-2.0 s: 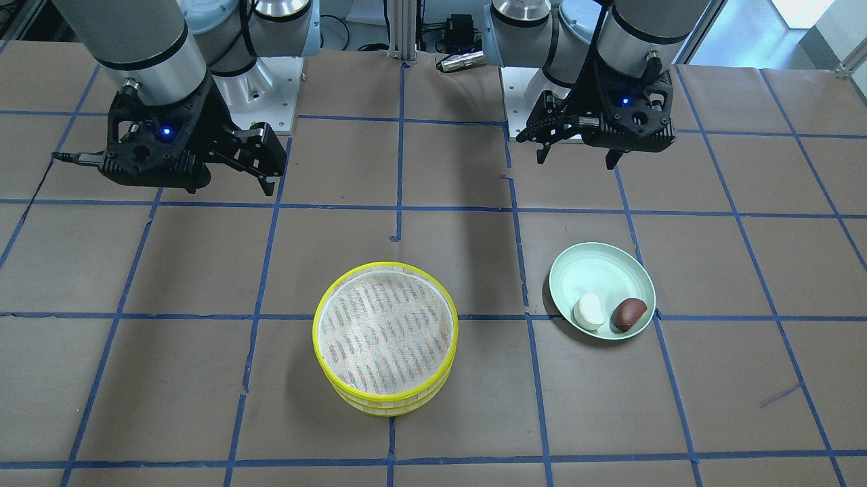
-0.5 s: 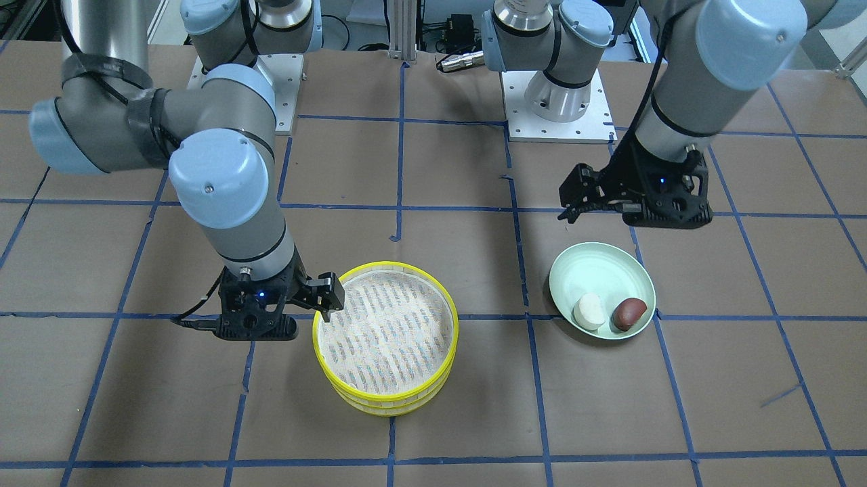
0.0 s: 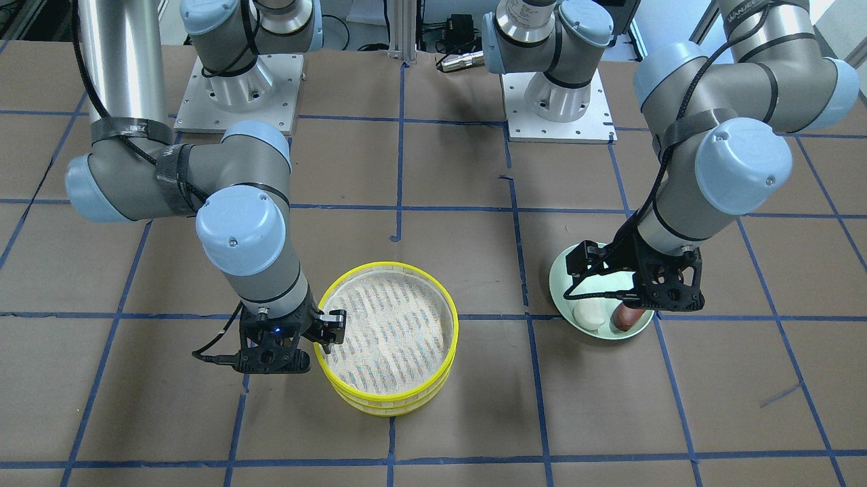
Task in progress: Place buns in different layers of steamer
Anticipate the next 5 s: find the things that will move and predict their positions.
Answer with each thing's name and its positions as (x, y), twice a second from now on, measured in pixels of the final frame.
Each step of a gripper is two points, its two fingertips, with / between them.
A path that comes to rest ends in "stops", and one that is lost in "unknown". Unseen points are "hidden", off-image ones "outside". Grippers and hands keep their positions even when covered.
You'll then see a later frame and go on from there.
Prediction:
yellow-rimmed steamer layer: (386, 333) (365, 317) (343, 301) (304, 256) (258, 199) stops
white bun: (589, 311) (589, 311) (589, 311) hidden hidden hidden hidden (499, 335) hidden hidden (419, 354)
robot's left gripper: (631, 281)/(577, 278) (629, 284)/(575, 281) (633, 288)/(579, 286) (617, 316)/(568, 313) (614, 309)/(570, 307) (595, 306)/(581, 306) (569, 322)/(565, 322) (433, 322)/(427, 323) (402, 334)/(378, 334) (411, 335)/(370, 335) (412, 335)/(370, 333)
robot's right gripper: (329, 345)/(279, 345) (308, 343)/(300, 343) (291, 318)/(285, 318) (204, 231)/(197, 230) (178, 188)/(170, 187) (181, 185)/(173, 184) (177, 186)/(170, 185) (171, 185)/(164, 184) (168, 185)/(161, 184) (170, 185)/(162, 184) (175, 185)/(168, 184)

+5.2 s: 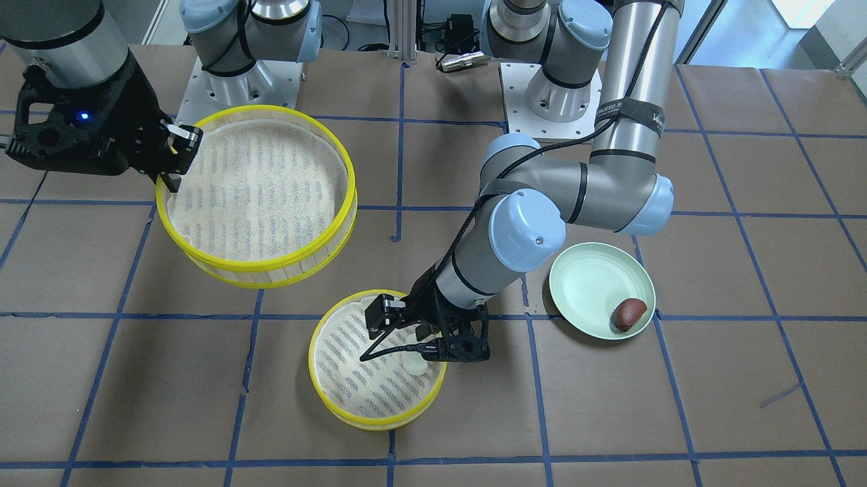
yellow-rimmed steamer layer: (256, 196) (261, 199) (298, 246) (339, 297) (373, 340) stops
robot's left gripper: (431, 337)/(386, 335) (541, 310)/(490, 309) (614, 260)/(554, 260) (620, 249)/(558, 249) (613, 249)/(553, 250) (609, 255)/(549, 255) (608, 256)/(549, 256) (610, 258)/(551, 257) (663, 278)/(608, 276) (668, 289)/(615, 281) (656, 292)/(607, 282)
robot's right gripper: (178, 185)/(170, 184) (180, 189)/(173, 188) (213, 223)/(206, 222) (287, 303)/(281, 302) (304, 333)/(299, 331) (307, 332)/(302, 331) (309, 330)/(302, 329) (313, 330)/(270, 323) (269, 234)/(202, 227) (253, 190)/(186, 182) (255, 192)/(188, 185)

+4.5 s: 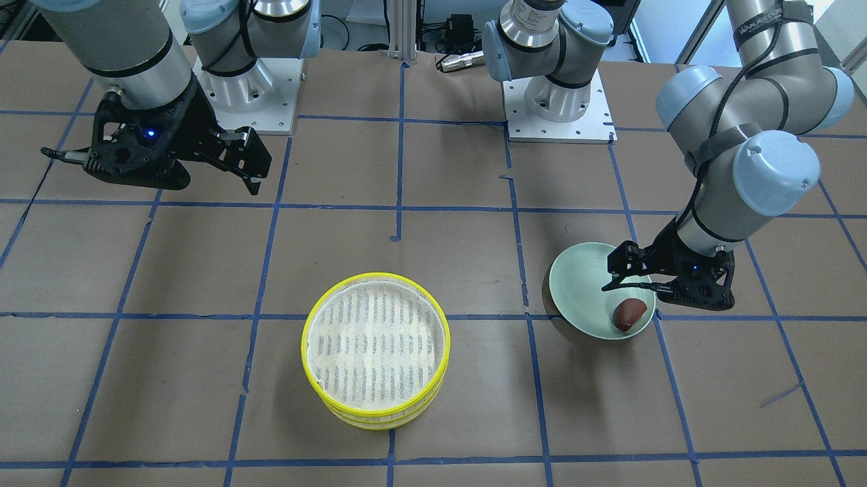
brown bun: (629, 314) (629, 314) (629, 314) (629, 314) (629, 314) (610, 319) (550, 335) (470, 352) (390, 370) (352, 379) (352, 379)
robot's left gripper: (668, 289)/(615, 281) (656, 292)/(606, 283) (644, 303)/(598, 291) (640, 301)/(603, 290) (632, 300)/(612, 294) (622, 305)/(620, 304) (535, 311)/(532, 311) (413, 297)/(410, 297) (396, 314)/(372, 312) (416, 309)/(364, 304) (435, 293)/(379, 287)

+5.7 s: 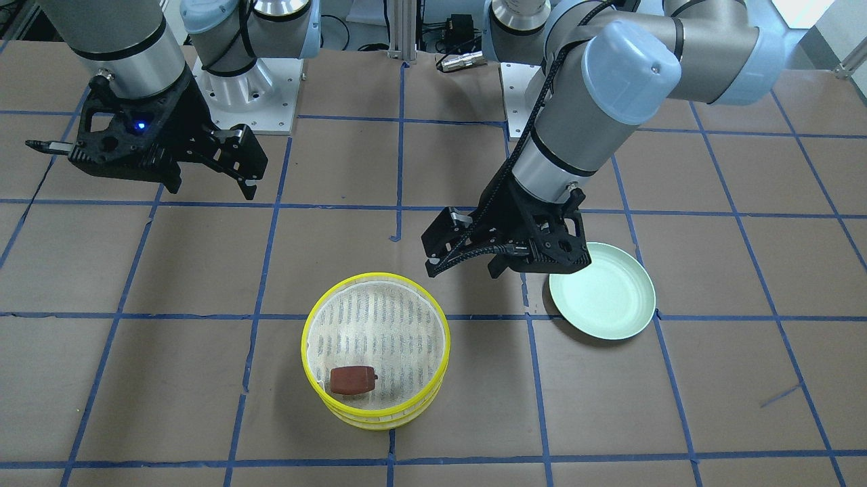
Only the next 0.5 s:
robot's left gripper: (488, 274)/(431, 273) (542, 235)/(481, 233)

